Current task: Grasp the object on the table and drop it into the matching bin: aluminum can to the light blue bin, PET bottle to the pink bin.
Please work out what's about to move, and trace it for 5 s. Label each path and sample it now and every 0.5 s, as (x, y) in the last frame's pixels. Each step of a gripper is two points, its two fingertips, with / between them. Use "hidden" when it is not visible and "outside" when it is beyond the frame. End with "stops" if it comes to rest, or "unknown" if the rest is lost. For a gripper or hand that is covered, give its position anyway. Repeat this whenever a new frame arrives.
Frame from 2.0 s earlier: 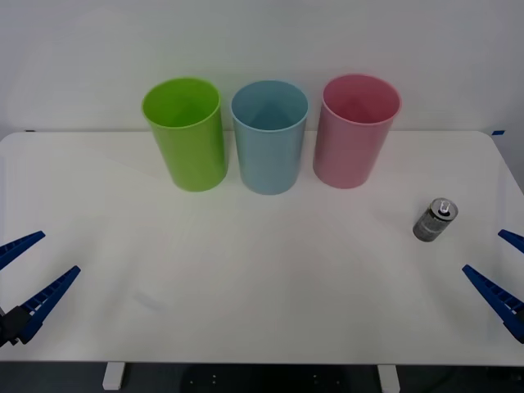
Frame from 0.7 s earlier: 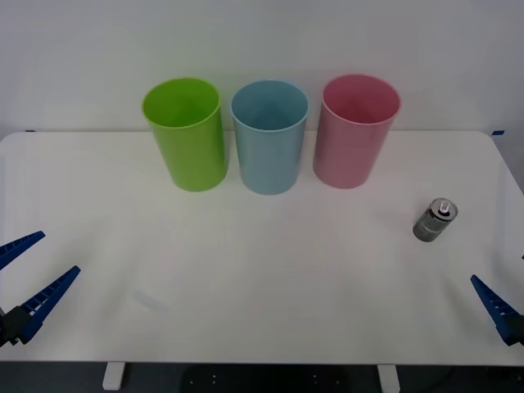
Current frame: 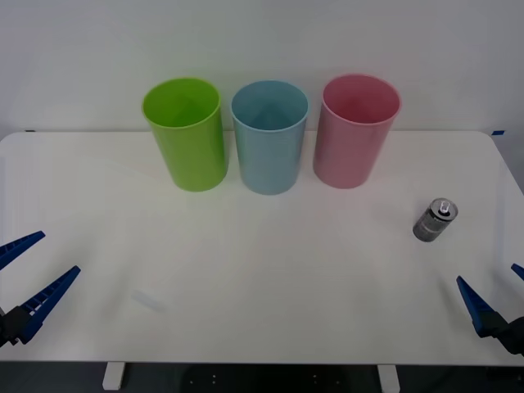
black aluminum can: (435, 219) (435, 219) (435, 219) (435, 219) (435, 219) (435, 219) (435, 218) (435, 217) (434, 211) (434, 201) (435, 187)
robot's right gripper: (464, 280)/(513, 269) (450, 268)/(500, 260) (436, 253)/(483, 248) (425, 240)/(471, 236) (415, 226)/(459, 223) (408, 216)/(450, 212) (408, 214)/(447, 211) (425, 212)/(430, 212) (424, 205)/(426, 205) (421, 193)/(423, 193) (419, 178)/(422, 177)

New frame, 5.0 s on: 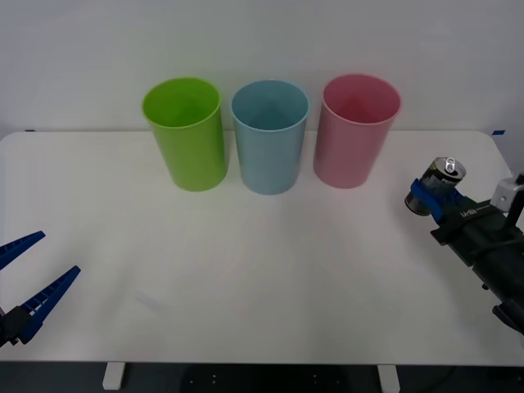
black aluminum can: (435, 187) (416, 160) (370, 120) (331, 79) (303, 60) (283, 54) (272, 52) hidden hidden hidden hidden
robot's right gripper: (419, 178)/(422, 177) (400, 154)/(402, 153) (352, 116)/(355, 115) (313, 75)/(315, 74) (289, 57)/(291, 56) (266, 48)/(268, 47) (257, 48)/(259, 47) (245, 52)/(269, 45) (237, 56)/(278, 44) (265, 64)/(306, 49) (317, 88)/(358, 70)

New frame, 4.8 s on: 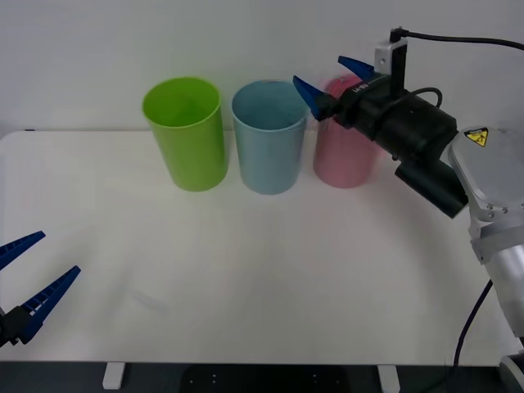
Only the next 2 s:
robot's right gripper: (295, 77)/(336, 60) (354, 113)/(394, 95) (412, 163)/(454, 142) (452, 213)/(491, 188) (466, 242)/(503, 214)

